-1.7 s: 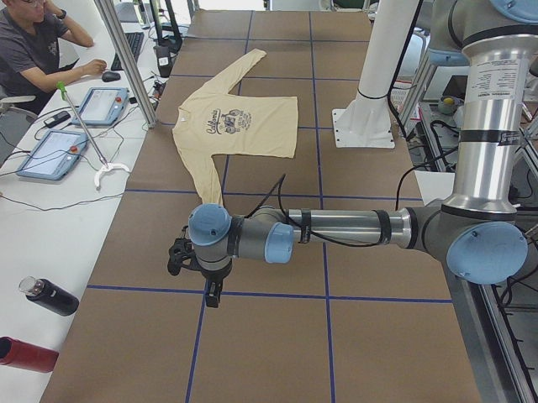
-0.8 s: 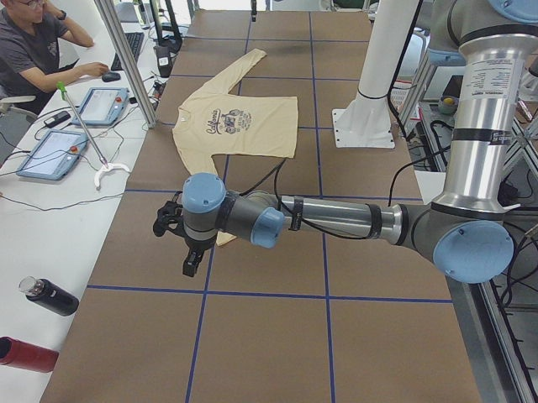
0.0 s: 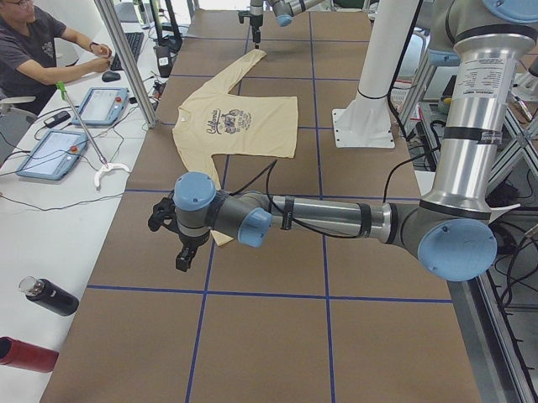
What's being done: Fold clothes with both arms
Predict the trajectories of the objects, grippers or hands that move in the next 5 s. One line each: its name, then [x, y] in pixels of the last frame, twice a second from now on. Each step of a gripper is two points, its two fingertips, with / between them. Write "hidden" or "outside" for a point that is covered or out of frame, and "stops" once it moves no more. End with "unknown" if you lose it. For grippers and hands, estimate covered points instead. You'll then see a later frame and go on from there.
robot's right gripper: [258, 50]/[255, 43] [260, 54]/[257, 47] [261, 54]/[259, 48] [261, 55]/[260, 49] [261, 55]/[260, 52] [260, 53]/[260, 52] [252, 50]/[252, 50] [230, 48]/[230, 48] [214, 52]/[214, 52] [207, 55]/[207, 55] [206, 74]/[206, 74]

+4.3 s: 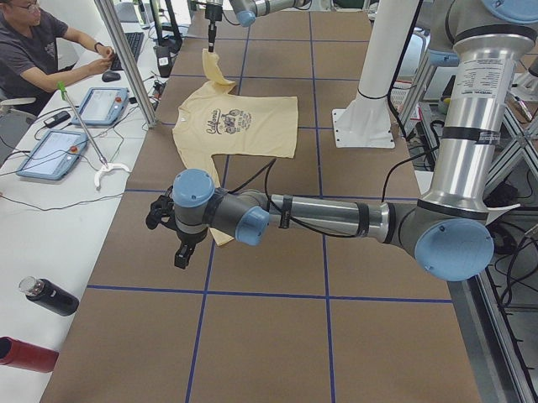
robot's left gripper: [185, 262]/[198, 235] [185, 263]/[198, 236] [183, 265]/[196, 238] [177, 263]/[189, 236] [166, 253]/[178, 226] [163, 251]/[175, 224] [158, 249]/[170, 222] [156, 247]/[168, 221] [164, 228]/[173, 203] [193, 215]/[197, 193] [225, 227]/[225, 206]
robot's right gripper: [209, 53]/[209, 53] [206, 65]/[206, 65] [204, 90]/[204, 90] [210, 111]/[210, 110] [218, 121]/[217, 120] [211, 120]/[211, 120] [205, 119]/[204, 117] [203, 119]/[202, 110] [201, 111]/[203, 101] [212, 93]/[216, 82] [229, 67]/[231, 55]

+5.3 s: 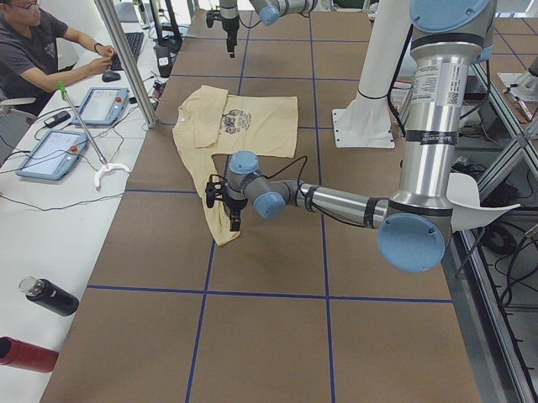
robot's left gripper: [233, 230]/[232, 210] [235, 234]/[234, 214] [234, 239]/[233, 219] [230, 244]/[229, 225] [228, 245]/[229, 229] [228, 246]/[228, 230] [224, 246]/[228, 230] [222, 246]/[226, 231] [219, 246]/[223, 231] stops

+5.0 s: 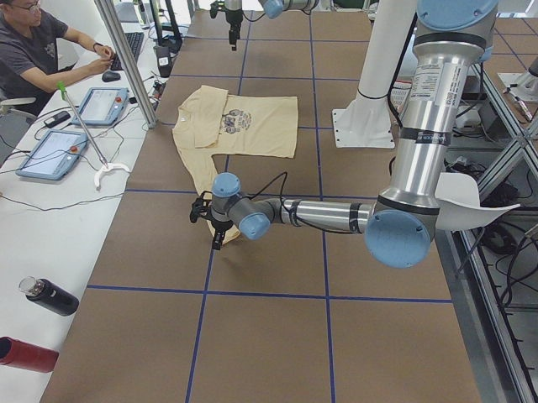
robot's left gripper: [218, 248]/[223, 232] [218, 247]/[223, 231] [217, 247]/[223, 231] [217, 249]/[222, 233] [217, 249]/[222, 233] [217, 249]/[222, 233] [217, 247]/[222, 234] [217, 247]/[222, 233] [218, 246]/[223, 233] [219, 245]/[223, 233] [223, 238]/[224, 236]

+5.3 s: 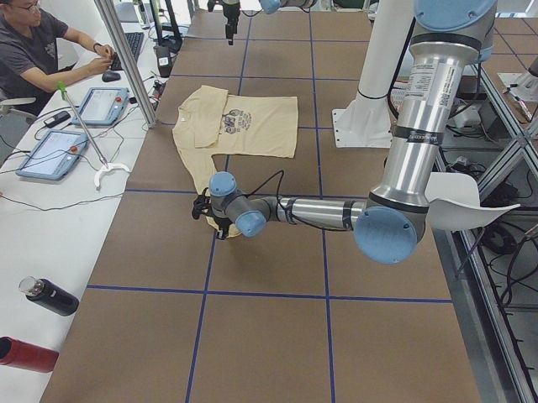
yellow long-sleeve shirt: [227, 134] [228, 133] [228, 132] [229, 129] [230, 126] stops
robot's left gripper: [227, 233]/[227, 233] [228, 212]/[228, 212] [210, 171]/[210, 170] [208, 113]/[208, 112] [217, 77]/[217, 76] [211, 84]/[211, 83] [219, 91]/[219, 91] [234, 89]/[234, 89] [234, 88]/[235, 86] [231, 91]/[235, 76] [230, 104]/[234, 85]
robot's right gripper: [232, 45]/[236, 35] [232, 45]/[236, 34] [234, 44]/[238, 34] [235, 42]/[239, 32] [236, 42]/[240, 32] [237, 43]/[241, 33] [237, 43]/[241, 33] [238, 44]/[242, 33] [238, 44]/[242, 34] [237, 45]/[241, 35] [245, 52]/[248, 44]

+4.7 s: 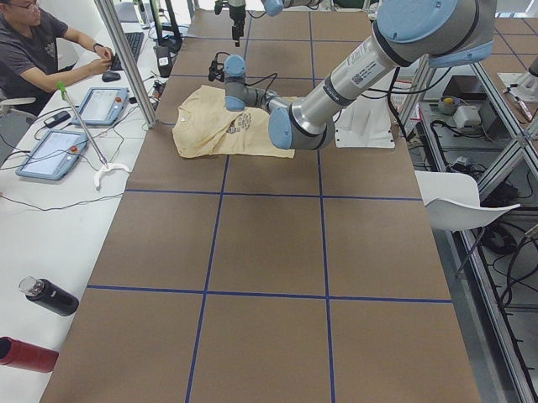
robot's left gripper: [230, 95]/[234, 77] [231, 111]/[235, 92] [237, 125]/[240, 104] [244, 119]/[247, 98] [245, 120]/[247, 98] [244, 121]/[247, 100] [245, 121]/[247, 101] [246, 122]/[248, 101] [251, 133]/[252, 112] [280, 147]/[280, 130] [291, 157]/[290, 139]
robot's right gripper: [238, 47]/[242, 37] [252, 58]/[255, 51] [271, 78]/[272, 70] [287, 95]/[287, 86] [294, 101]/[293, 92] [295, 103]/[295, 95] [296, 102]/[295, 98] [295, 99]/[295, 99] [294, 97]/[294, 96] [290, 94]/[290, 93] [288, 91]/[288, 91]

